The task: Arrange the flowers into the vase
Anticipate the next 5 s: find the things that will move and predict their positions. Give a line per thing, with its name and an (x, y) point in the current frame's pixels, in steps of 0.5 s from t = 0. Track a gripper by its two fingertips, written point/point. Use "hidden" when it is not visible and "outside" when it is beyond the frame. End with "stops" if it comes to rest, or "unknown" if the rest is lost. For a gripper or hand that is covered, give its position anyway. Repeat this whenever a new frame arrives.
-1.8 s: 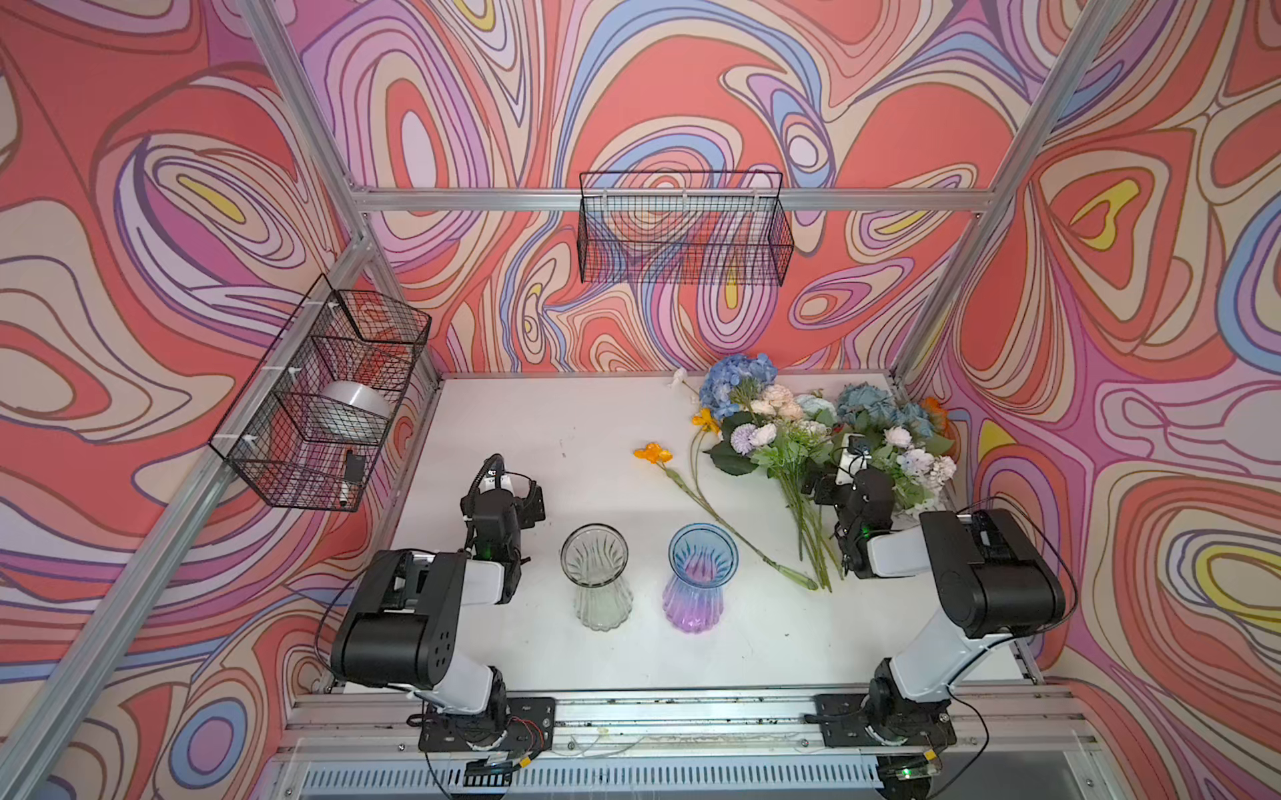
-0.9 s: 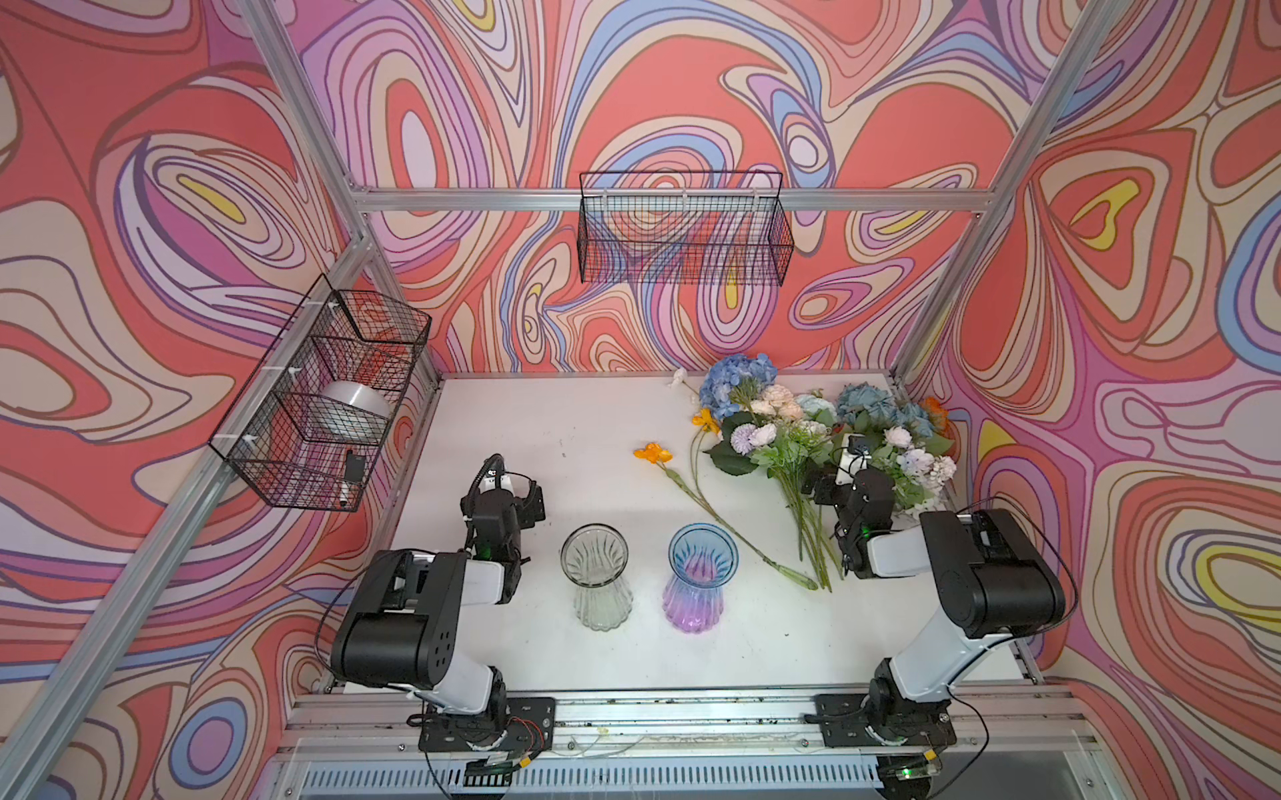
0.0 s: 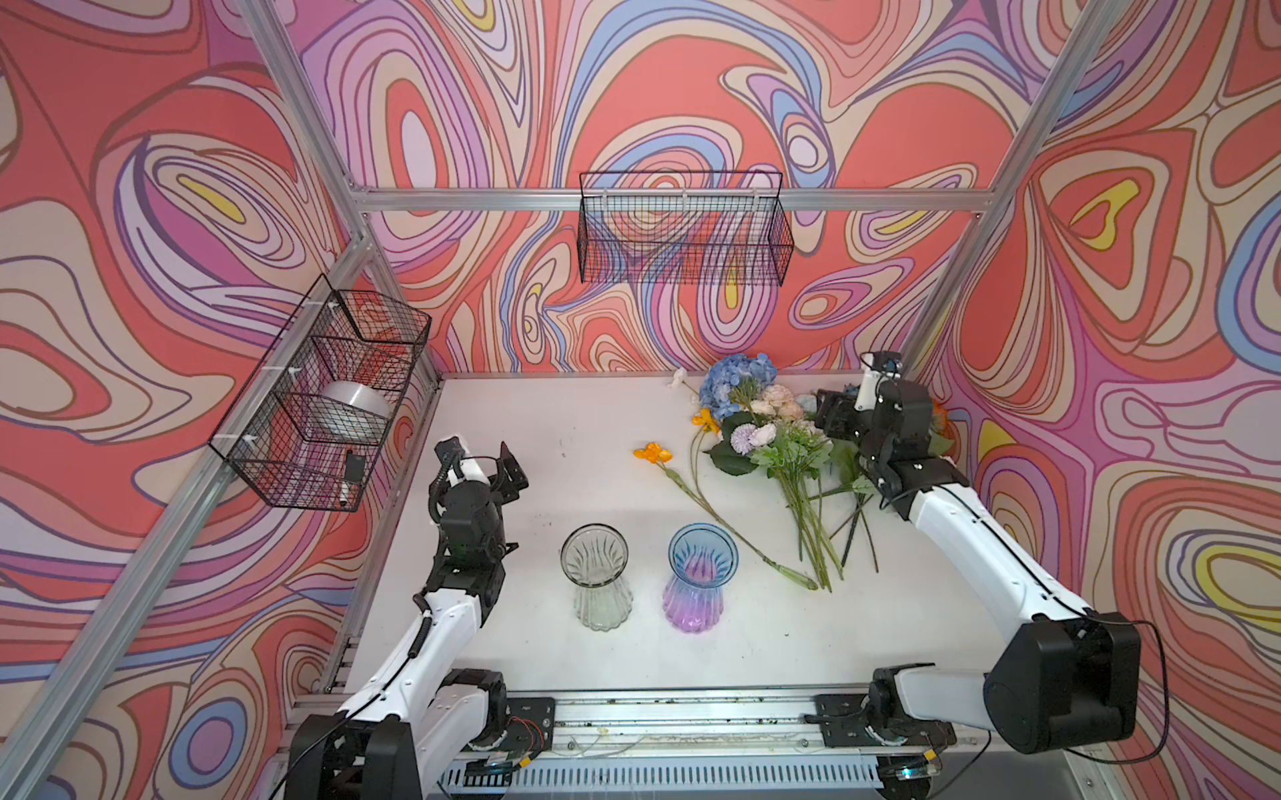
blue-purple glass vase: (699, 576) (699, 576) (696, 573) (688, 563) (680, 553) (668, 535) (656, 516) stops
clear ribbed glass vase: (596, 576) (596, 576) (596, 576) (596, 576) (596, 576) (596, 576) (596, 576) (598, 576) (591, 562) (549, 527) (503, 491)
robot's left gripper: (454, 461)/(505, 444) (538, 416)/(587, 411) (578, 432)/(626, 432) (546, 449)/(596, 442) (526, 459)/(577, 448) (504, 476)/(560, 465) (524, 516)/(573, 513) (562, 546)/(584, 543) (569, 545)/(573, 545) (514, 497)/(519, 495) (479, 475)/(484, 472)
robot's right gripper: (818, 393)/(854, 399) (725, 456)/(755, 449) (720, 527)/(742, 518) (713, 539)/(721, 535) (698, 514)/(702, 513) (668, 477)/(685, 469) (681, 451)/(722, 440) (710, 450)/(755, 441) (715, 446)/(761, 436) (720, 460)/(766, 450) (722, 473)/(766, 460)

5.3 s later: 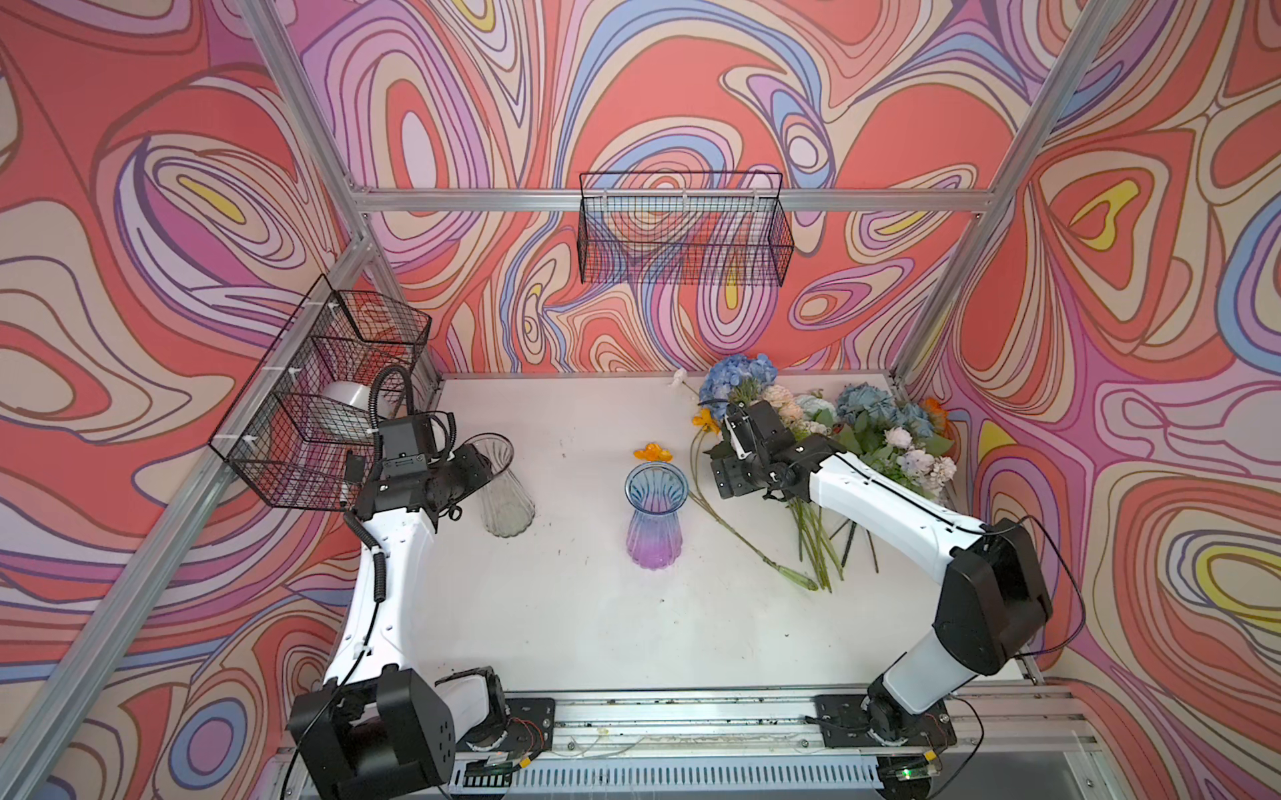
orange poppy stem: (715, 500) (715, 500) (715, 500) (716, 501) (717, 501) (717, 499) (708, 483) (726, 456) (770, 421) (819, 384) (799, 304)
robot's left gripper: (467, 475)/(490, 461) (444, 467)/(491, 439) (492, 459)/(534, 437) (560, 451)/(606, 435) (564, 456)/(612, 444) (577, 459)/(624, 452) (577, 458)/(622, 452) (582, 454)/(625, 447) (587, 452)/(629, 445) (587, 452)/(629, 445) (579, 459)/(616, 447)
robot's right gripper: (720, 475)/(764, 461) (716, 501)/(750, 487) (720, 520)/(740, 512) (725, 527)/(739, 522) (724, 524)/(730, 523) (720, 521)/(722, 521) (710, 506)/(712, 506) (726, 481)/(728, 481) (745, 446)/(747, 446) (796, 428)/(798, 428) (769, 374)/(771, 374)

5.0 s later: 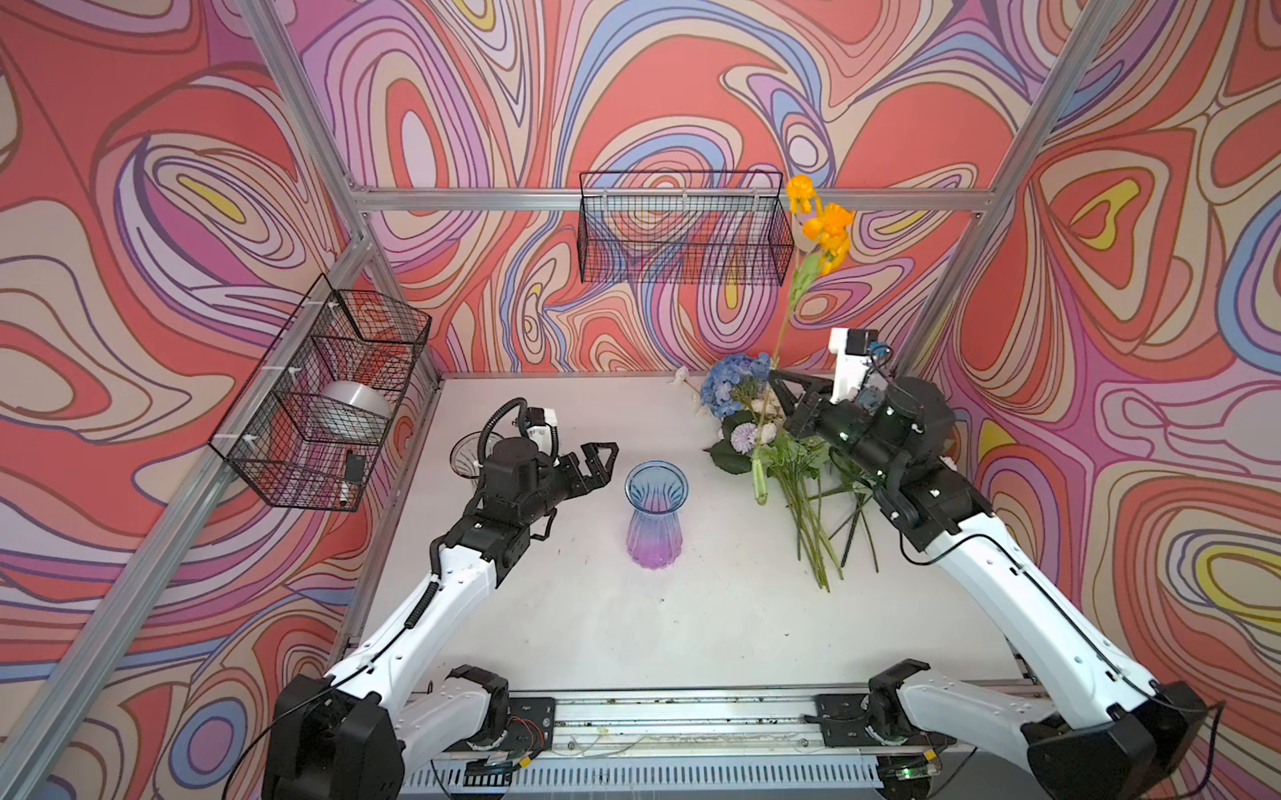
orange poppy stem: (799, 304) (669, 270) (657, 315) (646, 360) (634, 399) (619, 413) stops
robot's left gripper: (579, 459)/(616, 447) (566, 462)/(601, 450) (572, 467)/(606, 457) (578, 462)/(610, 458) (585, 457)/(615, 456) (587, 458)/(617, 457) (603, 466)/(634, 469) stops
robot's right gripper: (769, 374)/(771, 374) (661, 360)/(663, 359) (640, 403)/(642, 401) (639, 453)/(641, 451) (648, 475)/(650, 473) (652, 482)/(667, 466) (711, 454)/(737, 445) (784, 488)/(806, 491) (786, 493)/(800, 495) (788, 489)/(798, 491) (800, 478)/(801, 478)

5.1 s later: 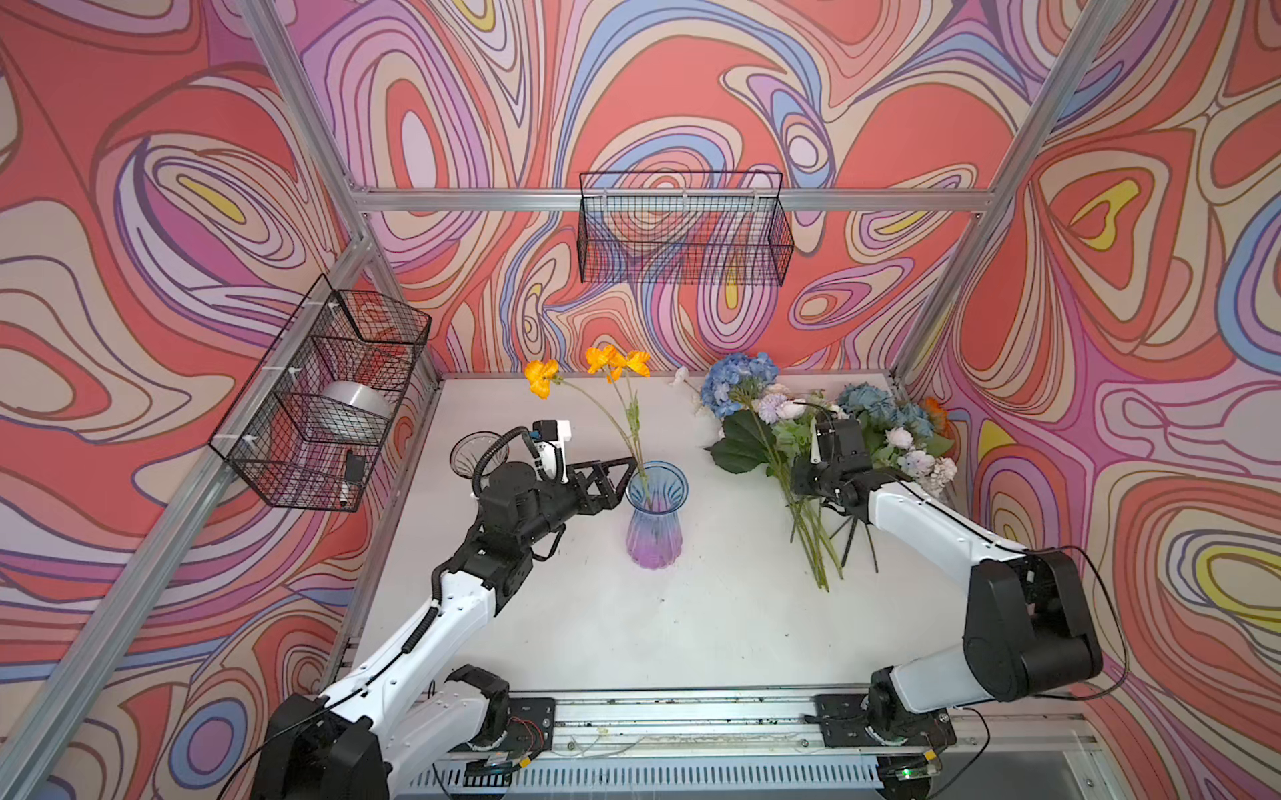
orange poppy stem: (612, 418) (612, 418) (612, 418) (612, 418) (603, 424) (580, 438) (578, 444) (585, 434) (590, 427) stops
white and lilac bouquet: (805, 440) (814, 415) (810, 390) (762, 371) (673, 384) (602, 428) (601, 444) (616, 446) stops
robot's left gripper: (603, 464)/(635, 462) (603, 462)/(634, 460) (599, 465)/(630, 459) (601, 463)/(630, 457) (600, 467)/(631, 465) (599, 487)/(629, 490) (609, 490)/(637, 495) (625, 470)/(653, 476) stops
robot's right gripper: (803, 471)/(805, 471) (810, 452)/(811, 452) (805, 424)/(806, 423) (749, 420)/(749, 419) (666, 421)/(667, 420) (618, 460)/(618, 459) (621, 474)/(621, 472) (633, 482)/(633, 481) (634, 492)/(640, 480) (648, 492)/(659, 473) (725, 446)/(746, 437)

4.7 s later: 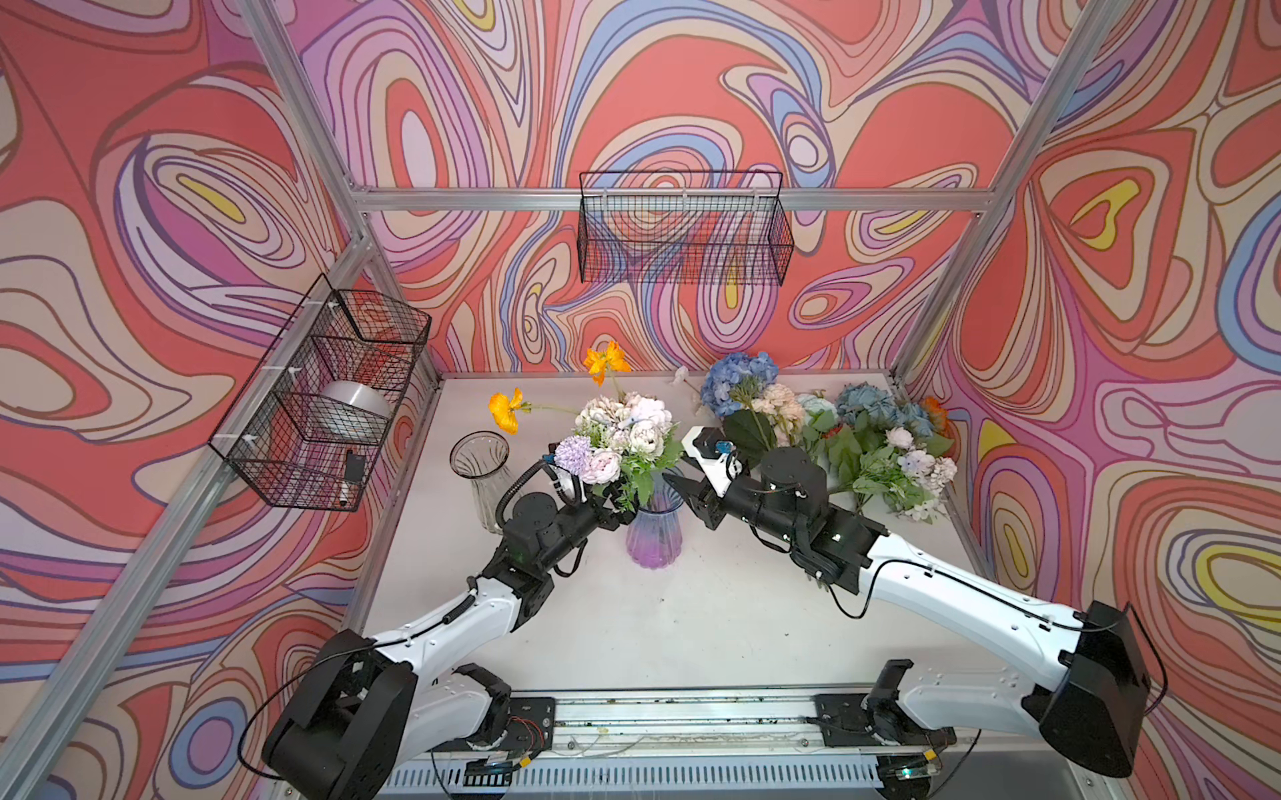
robot's right gripper: (665, 474)/(680, 455) (755, 452)/(773, 449) (758, 438)/(766, 437) (763, 448)/(772, 447) (769, 449)/(777, 448) (769, 450)/(770, 450) (752, 450)/(753, 450) (775, 475)/(789, 475) (779, 482)/(787, 482) (779, 473)/(783, 473) (757, 482)/(759, 483)

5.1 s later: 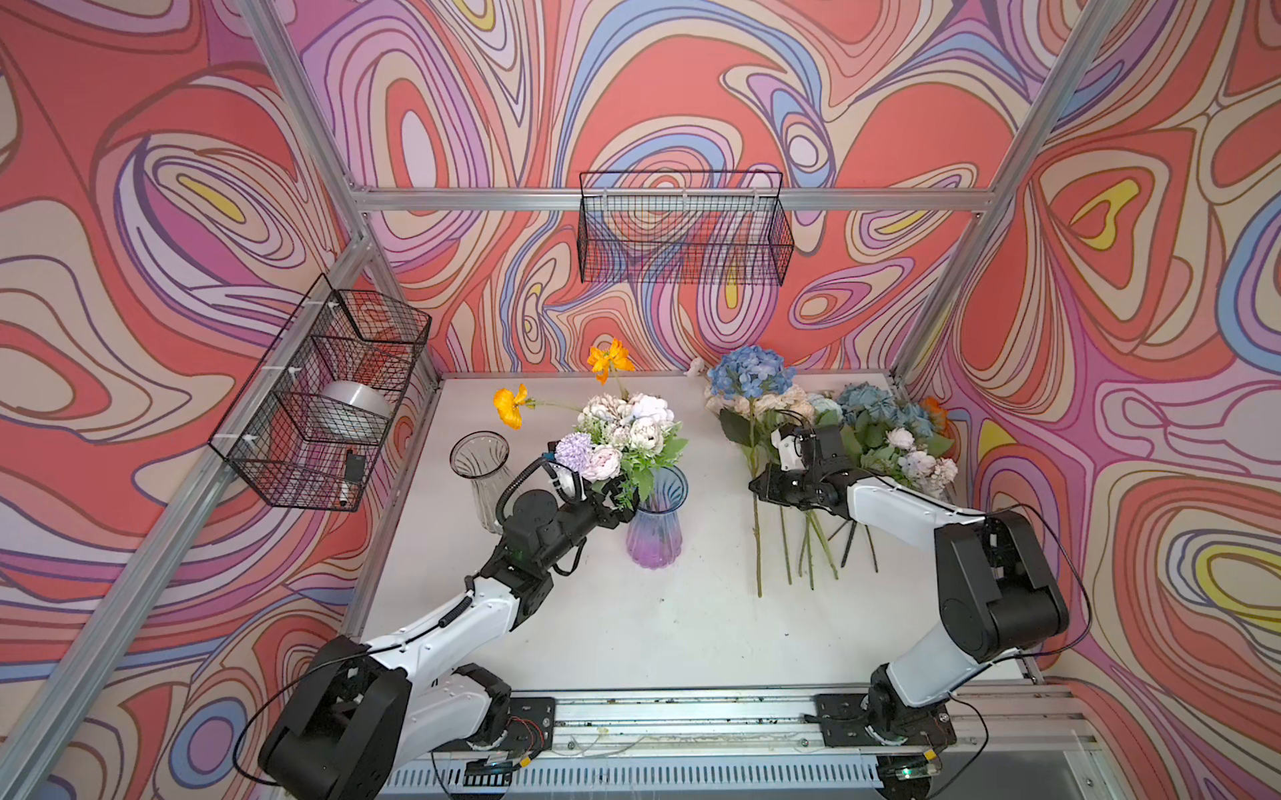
blue hydrangea stem: (751, 422) (755, 428) (729, 434) (748, 422) (783, 376) (847, 339) (871, 237) (774, 220) (735, 262) (709, 313) (680, 339)
robot's right gripper: (751, 485)/(753, 486) (745, 491)/(747, 492) (747, 494)/(754, 498) (748, 486)/(750, 487) (774, 446)/(777, 447) (820, 446)/(823, 447) (833, 376)/(836, 375) (731, 368)/(732, 366) (688, 392)/(689, 390) (677, 424)/(678, 422) (670, 443)/(672, 441)

